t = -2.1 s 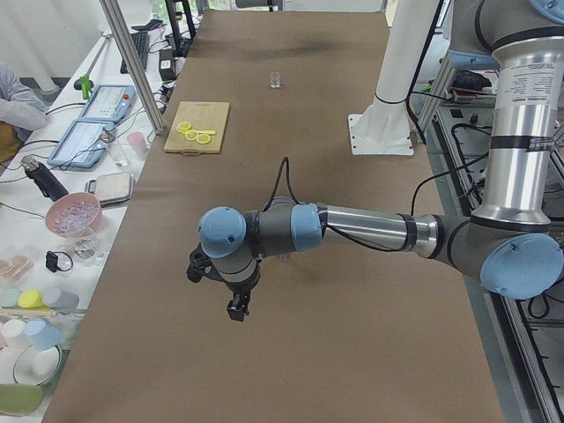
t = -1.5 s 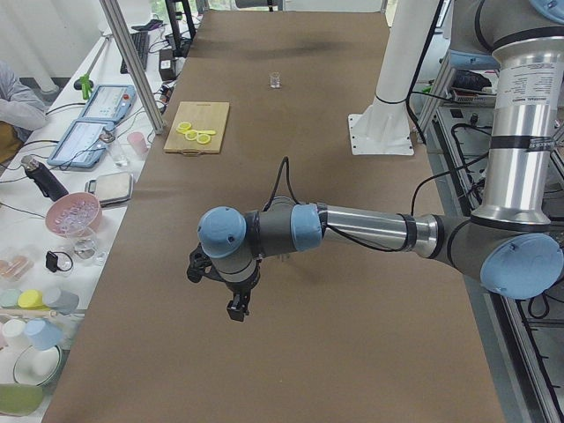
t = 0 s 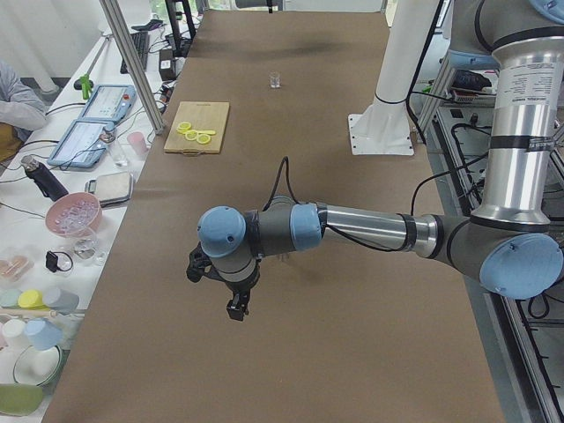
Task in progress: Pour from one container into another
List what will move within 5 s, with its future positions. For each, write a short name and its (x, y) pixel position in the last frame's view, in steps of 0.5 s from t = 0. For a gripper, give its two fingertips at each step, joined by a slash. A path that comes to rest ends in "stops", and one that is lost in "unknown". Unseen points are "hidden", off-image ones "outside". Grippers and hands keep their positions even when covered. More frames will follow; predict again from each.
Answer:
robot's left gripper: (245, 312)/(256, 278) (244, 309)/(255, 276) (237, 302)/(251, 270) (224, 287)/(248, 263) (229, 264)/(255, 247) (245, 241)/(264, 222) (263, 241)/(279, 220) (271, 252)/(283, 228) (276, 254)/(286, 230) (296, 251)/(303, 228) (305, 254)/(312, 232)
robot's right gripper: (273, 15)/(274, 8) (271, 15)/(271, 7) (267, 14)/(265, 8) (264, 24)/(259, 18) (264, 37)/(255, 31) (268, 47)/(255, 42) (278, 53)/(262, 51) (283, 58)/(267, 58) (285, 67)/(269, 68) (282, 72)/(266, 73) (281, 76)/(265, 77)

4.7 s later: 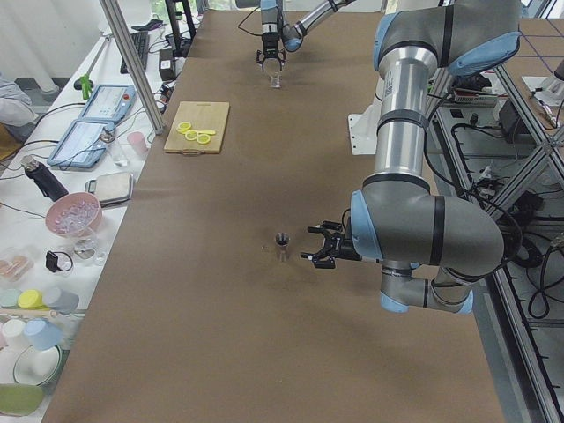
small clear glass cup: (275, 80) (275, 80) (275, 80) (275, 80) (275, 80) (273, 78) (268, 73) (263, 68) (257, 57) (251, 46) (246, 35)
steel jigger: (282, 247) (282, 247) (282, 247) (282, 247) (282, 247) (281, 241) (279, 224) (276, 208) (264, 171) (251, 131) (239, 95)
robot's left gripper: (301, 253)/(307, 230) (305, 255)/(312, 233) (301, 262)/(306, 240) (298, 266)/(300, 244) (291, 264)/(292, 244) (282, 260)/(282, 242) (277, 251)/(277, 246) (272, 222)/(272, 218) (260, 165)/(261, 162) (244, 127)/(246, 124) (235, 99)/(236, 96)
robot's right gripper: (282, 73)/(265, 74) (281, 77)/(265, 78) (283, 81)/(267, 82) (284, 83)/(269, 84) (283, 84)/(271, 85) (282, 84)/(271, 85) (278, 83)/(270, 84) (270, 74)/(261, 74) (258, 64)/(249, 64) (251, 53)/(242, 52) (252, 41)/(242, 40)

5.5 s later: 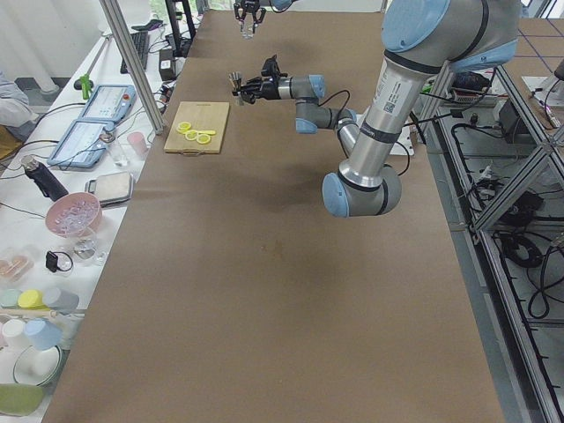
small clear glass cup: (248, 30) (247, 31) (247, 33) (245, 35) (240, 43) (234, 48) (230, 50) (231, 51) (235, 53) (238, 56) (241, 58)
steel jigger: (237, 89) (240, 88) (242, 87) (244, 86) (244, 86) (244, 84) (244, 80) (246, 84) stops
robot's left gripper: (233, 95)/(234, 92) (236, 99)/(238, 96) (239, 93)/(241, 90) (243, 90)/(245, 87) (243, 89)/(245, 86) (241, 89)/(243, 86) (242, 83)/(244, 81) (243, 88)/(246, 86) stops
robot's right gripper: (254, 37)/(244, 35) (255, 37)/(245, 35) (253, 38)/(243, 36) (251, 44)/(240, 42) (247, 52)/(236, 50) (238, 58)/(227, 57) (235, 56)/(225, 55) (238, 57)/(226, 56) (243, 59)/(232, 59) (245, 63)/(234, 63) (247, 66)/(236, 66)

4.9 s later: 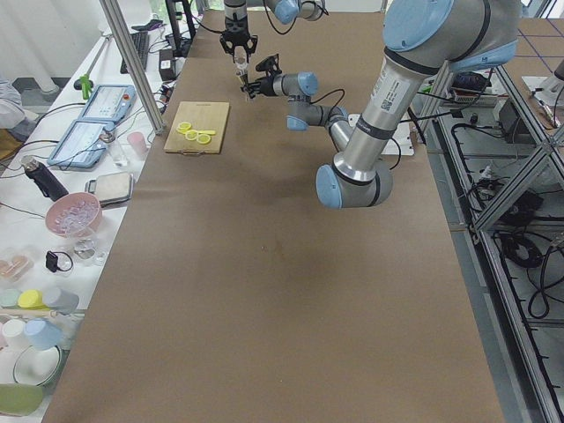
small clear glass cup: (241, 58) (240, 57) (240, 56) (238, 56) (237, 56) (236, 57) (237, 58) (238, 58) (239, 59) (231, 47) (235, 43)
robot's right gripper: (247, 66)/(236, 66) (248, 64)/(236, 64) (247, 61)/(235, 63) (244, 61)/(233, 63) (243, 64)/(232, 66) (244, 59)/(233, 62) (245, 60)/(234, 63) (246, 62)/(235, 65) (244, 62)/(233, 65) (239, 52)/(228, 55) (239, 42)/(228, 44)

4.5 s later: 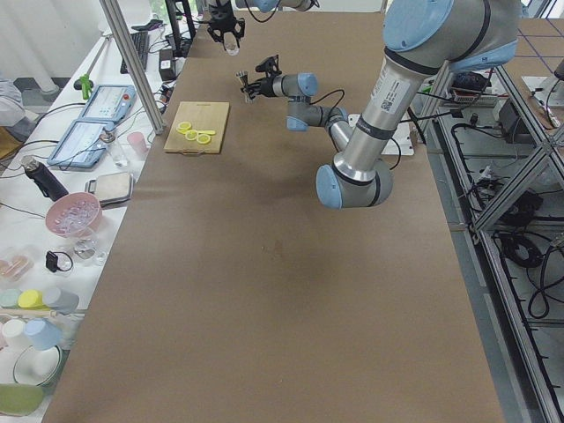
small clear glass cup: (231, 46) (235, 43) (240, 40) (247, 45) (253, 49) (257, 53) (254, 55) (253, 58) (252, 61) (253, 63) (255, 65)
steel jigger: (245, 86) (245, 86) (244, 87) (237, 91) (230, 96) (224, 107) (221, 133) (219, 161) (217, 190) (229, 205) (246, 216)
robot's left gripper: (242, 90)/(245, 88) (242, 90)/(245, 88) (242, 90)/(245, 88) (242, 91)/(245, 88) (232, 92)/(234, 90) (219, 110)/(222, 107) (218, 138)/(221, 136) (216, 173)/(219, 169) (211, 200)/(213, 196) (225, 216)/(226, 211) (246, 227)/(246, 222)
robot's right gripper: (239, 51)/(227, 54) (239, 42)/(228, 44) (246, 46)/(235, 47) (255, 53)/(245, 54) (262, 55)/(252, 57) (264, 58)/(254, 59) (261, 60)/(252, 61) (259, 64)/(250, 65) (259, 67)/(250, 68) (261, 69)/(252, 70) (262, 71)/(254, 72)

